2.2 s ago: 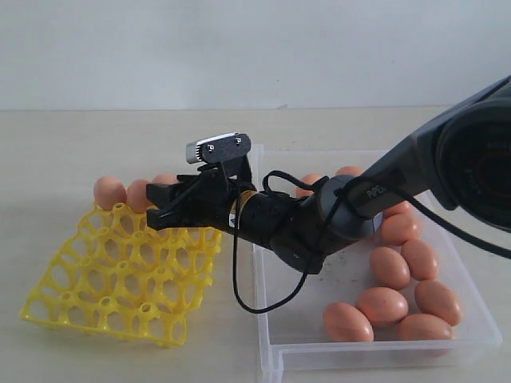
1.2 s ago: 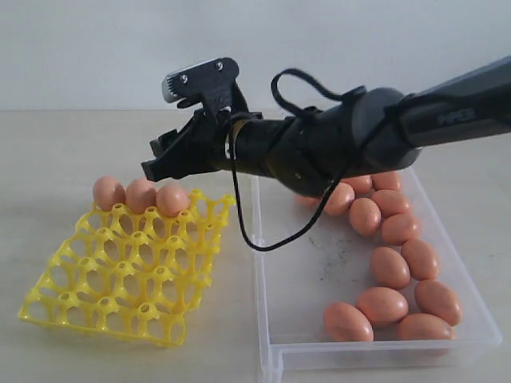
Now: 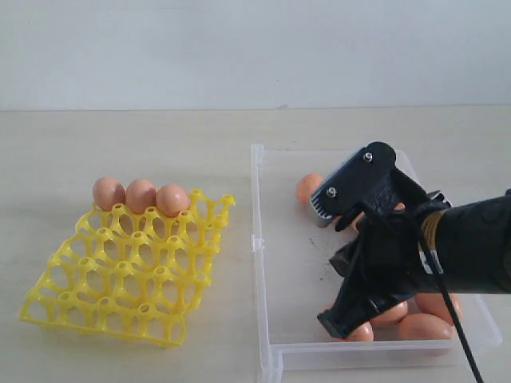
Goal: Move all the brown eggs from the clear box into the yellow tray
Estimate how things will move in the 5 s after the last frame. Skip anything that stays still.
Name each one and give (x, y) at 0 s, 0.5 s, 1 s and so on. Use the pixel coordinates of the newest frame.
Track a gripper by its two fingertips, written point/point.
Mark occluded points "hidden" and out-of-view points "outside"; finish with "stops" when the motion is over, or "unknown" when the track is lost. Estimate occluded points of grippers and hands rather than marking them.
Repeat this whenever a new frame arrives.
robot's right gripper: (340, 262)/(340, 262) (397, 288)/(397, 288) (470, 240)/(470, 240) outside outside outside outside outside (400, 235)/(400, 235) (379, 270)/(410, 246) (368, 286)/(368, 251)

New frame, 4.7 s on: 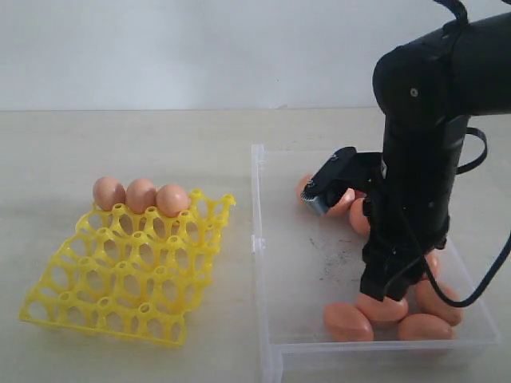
yellow egg tray: (129, 266) (129, 266) (129, 266) (129, 266) (129, 266) (129, 266) (129, 266) (129, 266) (129, 266) (132, 263) (130, 251)
brown egg: (109, 194) (109, 194) (109, 194) (109, 194) (109, 194) (109, 194) (109, 194) (109, 194) (109, 194) (105, 194) (84, 195)
brown egg: (141, 196) (141, 196) (141, 196) (141, 196) (141, 196) (141, 196) (141, 196) (141, 196) (141, 196) (137, 194) (118, 189)
brown egg: (172, 200) (172, 200) (172, 200) (172, 200) (172, 200) (172, 200) (172, 200) (172, 200) (172, 200) (167, 195) (149, 185)
brown egg: (382, 306) (382, 306) (369, 291) (352, 272) (307, 187) (329, 140) (207, 146) (201, 166) (196, 187) (192, 188) (175, 175)
brown egg: (347, 323) (347, 323) (342, 325) (336, 326) (339, 310) (331, 286) (342, 298) (360, 312) (378, 327) stops
robot's right gripper: (391, 294)/(407, 262) (387, 311)/(383, 275) (380, 326)/(375, 276) (339, 293)/(350, 263) (289, 197)/(319, 189) (305, 138)/(336, 138) (186, 147)/(211, 138) (178, 189)/(199, 176) (182, 195)/(203, 179) (180, 197)/(200, 180) (162, 180)/(182, 167)

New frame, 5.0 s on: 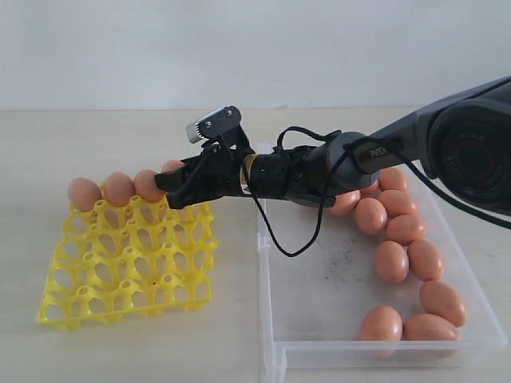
yellow egg tray: (130, 251) (147, 242) (153, 238) stops
brown egg: (84, 195) (94, 189) (97, 187) stops
brown egg: (118, 189) (128, 183) (132, 180) stops
brown egg: (149, 185) (158, 178) (162, 175) stops
brown egg: (175, 175) (186, 170) (192, 169) stops
robot's right gripper: (162, 180)/(182, 167) (163, 179)/(199, 164) (162, 146)/(194, 133) (170, 142)/(172, 141) (231, 112)/(231, 112) (337, 98)/(337, 98) (368, 123)/(368, 122) (430, 157)/(430, 157) (466, 25)/(466, 25) outside outside

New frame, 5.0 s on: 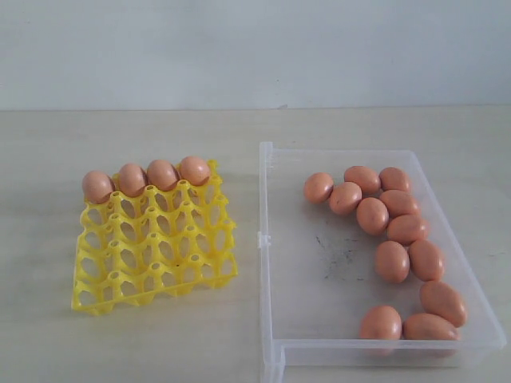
clear plastic box: (370, 258) (370, 258) (370, 258) (370, 258) (370, 258) (370, 258) (370, 258) (370, 258) (379, 255) (386, 254) (386, 254)
brown egg: (392, 262) (392, 262) (392, 262) (392, 262) (392, 262) (392, 262) (389, 263) (389, 269) (408, 289) (416, 278) (359, 151)
brown egg: (380, 326) (380, 326) (380, 326) (380, 326) (380, 326) (380, 326) (380, 326) (379, 326) (386, 322) (398, 321) (400, 319)
brown egg: (430, 331) (430, 331) (430, 331) (430, 331) (430, 331) (430, 331) (430, 331) (430, 331) (438, 328) (447, 324) (447, 322)
brown egg: (443, 303) (443, 303) (443, 303) (443, 303) (443, 303) (443, 303) (443, 303) (443, 303) (454, 300) (461, 295) (461, 295)
brown egg: (426, 260) (426, 260) (426, 260) (426, 260) (426, 260) (426, 260) (426, 260) (426, 260) (434, 257) (436, 254) (426, 249)
brown egg: (372, 215) (372, 215) (372, 215) (372, 215) (372, 215) hidden hidden hidden (370, 215) (374, 211) (353, 201)
brown egg: (345, 198) (345, 198) (345, 198) (345, 198) (345, 198) (345, 198) (345, 198) (345, 198) (346, 196) (350, 195) (322, 181)
brown egg: (318, 188) (318, 188) (318, 188) (318, 188) (318, 188) (318, 188) (318, 188) (318, 188) (320, 185) (323, 184) (292, 179)
robot's right gripper: outside outside (357, 263)/(357, 262) (340, 123)/(340, 123) (332, 173)/(332, 173) (388, 239)/(426, 231) (355, 260)/(401, 260) (365, 268)/(398, 267) (381, 295)/(417, 272) (392, 286)/(418, 272) (336, 149)/(364, 149)

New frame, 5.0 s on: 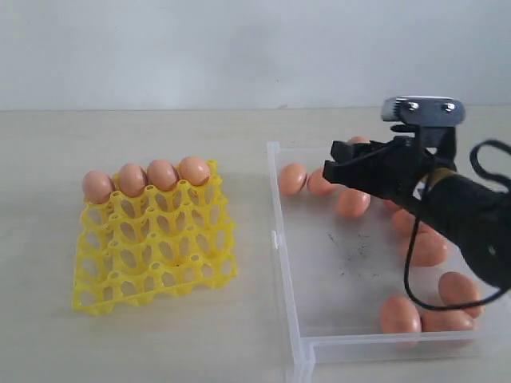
yellow egg tray: (153, 238) (153, 238) (153, 238) (154, 238) (156, 237) (159, 236) (161, 234) (163, 230) stops
brown egg: (359, 151) (266, 165) (174, 179) (100, 191) (100, 196) (100, 201) (101, 204) (103, 203) stops
brown egg: (426, 249) hidden hidden hidden hidden hidden hidden hidden (438, 258) stops
brown egg: (410, 222) hidden hidden hidden hidden hidden hidden hidden hidden (414, 233) (414, 233)
brown egg: (353, 201) hidden hidden hidden hidden hidden hidden hidden (366, 199) stops
brown egg: (322, 181) hidden hidden hidden hidden hidden hidden hidden (336, 184) stops
brown egg: (292, 179) hidden hidden hidden hidden hidden hidden hidden (307, 187) stops
robot's right gripper: (336, 149)/(364, 149) (148, 130)/(174, 117) (69, 178)/(92, 159) (81, 197)/(104, 178) (75, 210)/(95, 187) (76, 214)/(96, 192) (78, 215)/(102, 188) (78, 215)/(112, 177) (63, 182)/(100, 144) (99, 133)/(100, 132) (180, 76)/(180, 76)

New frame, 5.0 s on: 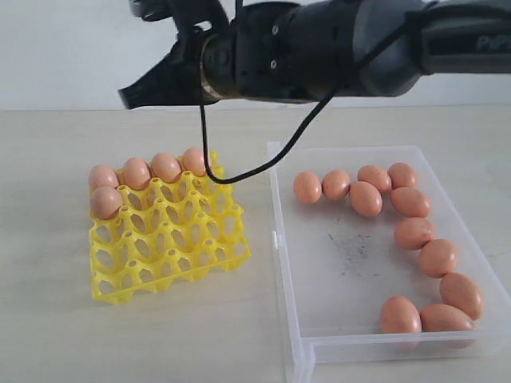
robot's right gripper: (180, 76)/(180, 76) (341, 215)/(341, 215) (411, 194)/(449, 170) (377, 152)/(426, 146) (403, 154)/(419, 151) (403, 191)/(406, 191) (352, 191)/(389, 185) (368, 193)/(401, 181) (354, 200)/(386, 189) (350, 209)/(379, 195) (348, 199)/(373, 183)

